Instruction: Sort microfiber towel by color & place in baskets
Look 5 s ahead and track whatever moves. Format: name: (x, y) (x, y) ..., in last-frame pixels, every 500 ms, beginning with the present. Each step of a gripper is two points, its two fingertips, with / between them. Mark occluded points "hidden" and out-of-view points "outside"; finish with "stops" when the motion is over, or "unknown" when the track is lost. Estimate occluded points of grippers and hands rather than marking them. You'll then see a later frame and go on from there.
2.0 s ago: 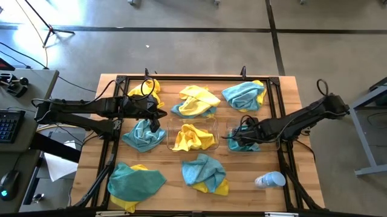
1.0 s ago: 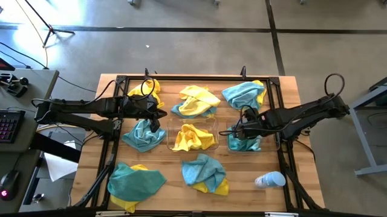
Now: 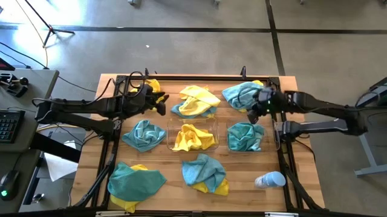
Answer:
yellow towel: (146, 94) (146, 95) (144, 97) (144, 98) (146, 97) (158, 94) (187, 102) (208, 120) (193, 125) (193, 131) (194, 134)
robot's left gripper: (166, 93)/(169, 95) (164, 94)/(168, 94) (145, 91)/(149, 92) (145, 99)/(149, 100) (144, 94)/(145, 94) (153, 84)/(153, 84) (186, 90)/(186, 90) (203, 115)/(203, 115) (190, 128)/(190, 128) (192, 132)/(192, 132) (195, 139)/(199, 139)
robot's right gripper: (247, 110)/(247, 110) (244, 100)/(244, 100) (244, 99)/(244, 99) (245, 95)/(245, 95) (248, 99)/(248, 99) (244, 109)/(244, 109) (246, 111)/(246, 111) (247, 115)/(247, 115) stops

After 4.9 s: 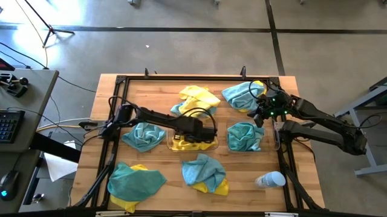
robot's left gripper: (194, 138)/(196, 138) (198, 138)/(204, 138) (196, 129)/(202, 129) (189, 125)/(195, 124) (189, 138)/(195, 138) (189, 138)/(195, 137) (190, 129)/(196, 129) (186, 127)/(192, 130) (174, 134)/(179, 138) (153, 143)/(157, 148) (135, 157)/(137, 163)
robot's right gripper: (248, 116)/(248, 116) (248, 116)/(248, 116) (248, 116)/(248, 116) (248, 116)/(248, 116) (248, 116)/(248, 116) (248, 116)/(248, 116) (248, 116)/(248, 116) (248, 116)/(248, 116) (246, 115)/(246, 115) (236, 125)/(236, 125) (229, 136)/(229, 136)

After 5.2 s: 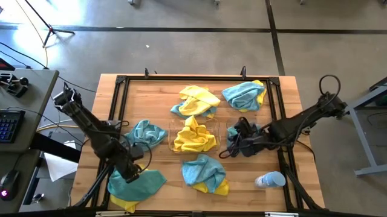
teal towel: (135, 183) (135, 182) (135, 182) (135, 182) (141, 163) (155, 150) (170, 149) (172, 149) (170, 149) stops
yellow towel: (131, 188) (131, 188) (131, 188) (131, 188) (134, 183) (145, 177) (155, 172) stops
robot's left gripper: (134, 163)/(136, 169) (131, 169)/(133, 175) (134, 173)/(136, 178) (134, 175)/(134, 175) (131, 155)/(131, 155) (155, 145)/(155, 145) (171, 143)/(171, 143) (175, 142)/(175, 142) (175, 142)/(175, 144) (164, 132)/(165, 138) (159, 146)/(161, 152)
robot's right gripper: (229, 139)/(229, 139) (227, 140)/(227, 140) (227, 140)/(227, 140) (227, 140)/(227, 140) (227, 140)/(227, 140) (207, 136)/(207, 134) (194, 139)/(195, 131) (177, 149)/(178, 139) (176, 145)/(176, 144) stops

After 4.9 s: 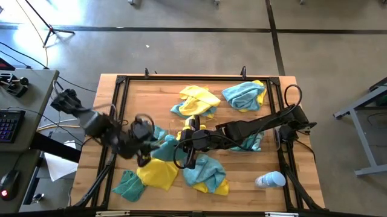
teal towel: (167, 149) (170, 148) (169, 148) (181, 135) (220, 119) (244, 121) (250, 134) (250, 139) stops
robot's left gripper: (158, 140)/(160, 146) (160, 157)/(162, 162) (153, 161)/(156, 165) (136, 171)/(140, 175) (136, 166)/(139, 171) (141, 157)/(143, 162) (145, 151)/(147, 156) stops
robot's right gripper: (175, 145)/(175, 144) (171, 144)/(171, 144) (169, 143)/(169, 143) (185, 129)/(185, 129) (221, 116)/(221, 116) (249, 111)/(249, 111) (261, 125)/(261, 125) (260, 135)/(260, 135) (262, 136)/(264, 136) (259, 130)/(266, 129) (256, 141)/(260, 141)

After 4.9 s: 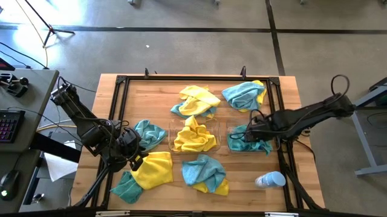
pale yellow towel: (198, 100) (198, 100) (198, 100) (198, 100) (198, 100) (198, 100) (198, 100) (198, 100) (199, 101) (197, 98) (193, 106)
robot's left gripper: (146, 149)/(149, 154) (146, 149)/(149, 154) (146, 149)/(149, 154) (147, 147)/(149, 153) (151, 137)/(153, 143) (147, 110)/(150, 116) (144, 104)/(147, 108) (144, 102)/(147, 106) (144, 104)/(147, 108) (145, 107)/(148, 112) (145, 108)/(147, 113)
robot's right gripper: (255, 139)/(259, 139) (253, 144)/(257, 144) (255, 136)/(259, 136) (251, 122)/(255, 121) (230, 118)/(233, 117) (206, 101)/(209, 99) (202, 97)/(204, 95) (196, 101)/(198, 98) (199, 105)/(200, 103) (198, 95)/(198, 94) (199, 99)/(199, 99)

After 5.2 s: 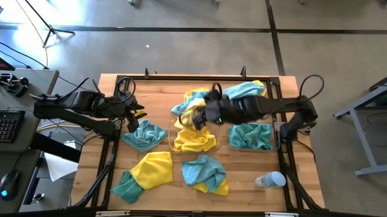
pale yellow towel: (192, 114) (203, 139) (198, 137) stops
robot's right gripper: (199, 109)/(199, 109) (206, 131)/(206, 131) (199, 133)/(199, 133) (199, 142)/(199, 142) (194, 143)/(194, 143) (192, 147)/(198, 146) (193, 138)/(200, 137) (205, 123)/(209, 121) (226, 108)/(226, 108) (242, 100)/(246, 99) (239, 99)/(247, 98)

